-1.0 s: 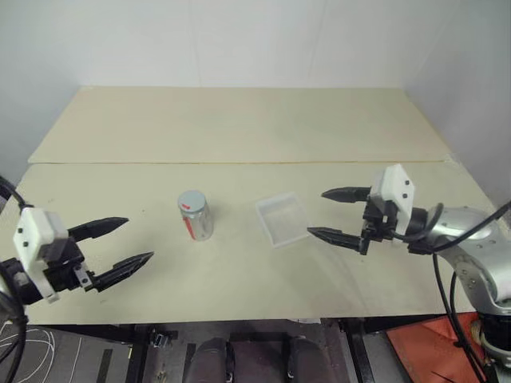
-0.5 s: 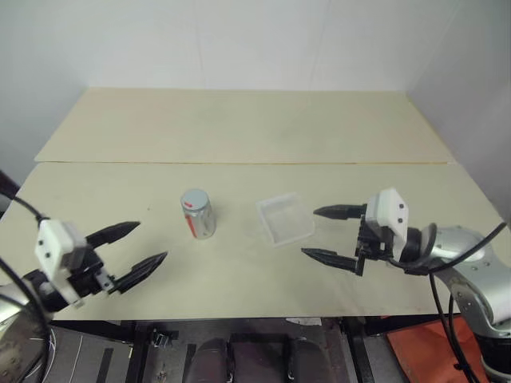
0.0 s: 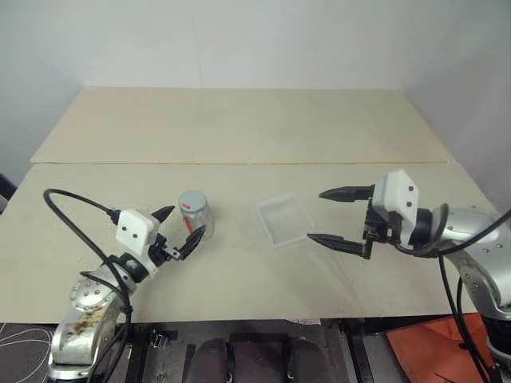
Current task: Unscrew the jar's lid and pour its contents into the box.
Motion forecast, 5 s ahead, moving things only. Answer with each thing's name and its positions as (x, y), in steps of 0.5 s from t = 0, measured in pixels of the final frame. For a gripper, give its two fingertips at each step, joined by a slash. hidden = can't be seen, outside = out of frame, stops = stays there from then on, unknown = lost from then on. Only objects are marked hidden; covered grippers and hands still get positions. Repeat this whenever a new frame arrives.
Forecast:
silver jar with red stripe: (197, 218) (197, 218) (205, 215) (225, 199) (240, 192) (240, 195) (232, 219) (236, 206) (236, 202) (228, 202) (225, 202)
gray lid with red mark: (192, 202) (195, 203) (202, 197) (221, 175) (237, 167) (237, 169) (233, 196) (233, 183) (232, 178) (225, 177) (222, 178)
left gripper: (175, 206)/(205, 226) (191, 200)/(225, 216) (201, 198)/(220, 207) (234, 180)/(244, 199) (248, 174)/(256, 196) (248, 176)/(257, 198) (245, 202)/(249, 230) (245, 189)/(253, 213) (244, 184)/(253, 207) (237, 183)/(246, 207) (234, 184)/(243, 208)
right gripper: (319, 195)/(307, 235) (321, 193)/(308, 234) (314, 183)/(300, 225) (270, 150)/(255, 189) (244, 148)/(228, 184) (232, 152)/(221, 179) (217, 180)/(232, 213) (233, 159)/(229, 199) (228, 155)/(216, 196) (251, 146)/(233, 180) (267, 140)/(247, 171)

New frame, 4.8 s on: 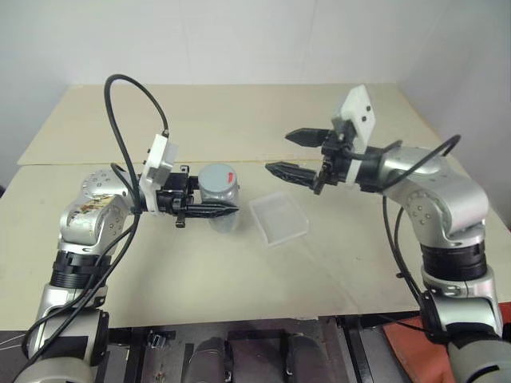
silver jar with red stripe: (221, 203) (231, 201) (229, 197) (225, 198) (230, 201) (233, 201) (233, 201) (225, 194) (219, 189) (262, 163) (292, 154)
gray lid with red mark: (218, 179) (228, 176) (225, 174) (221, 174) (226, 176) (229, 177) (229, 171) (296, 191) (344, 230) (351, 231) (355, 232)
left gripper: (231, 184)/(239, 209) (240, 183)/(248, 206) (237, 180)/(247, 203) (234, 181)/(243, 203) (239, 183)/(248, 207) (242, 184)/(251, 207) (242, 184)/(251, 207) (234, 178)/(243, 199) (228, 174)/(237, 193) (274, 165)/(281, 169) (305, 166)/(311, 161)
right gripper: (285, 136)/(265, 166) (241, 145)/(221, 179) (235, 148)/(217, 186) (261, 147)/(243, 182) (250, 154)/(232, 191) (231, 159)/(214, 196) (227, 156)/(214, 185) (297, 179)/(281, 198) (344, 220)/(325, 232) (330, 202)/(312, 223) (322, 190)/(306, 216)

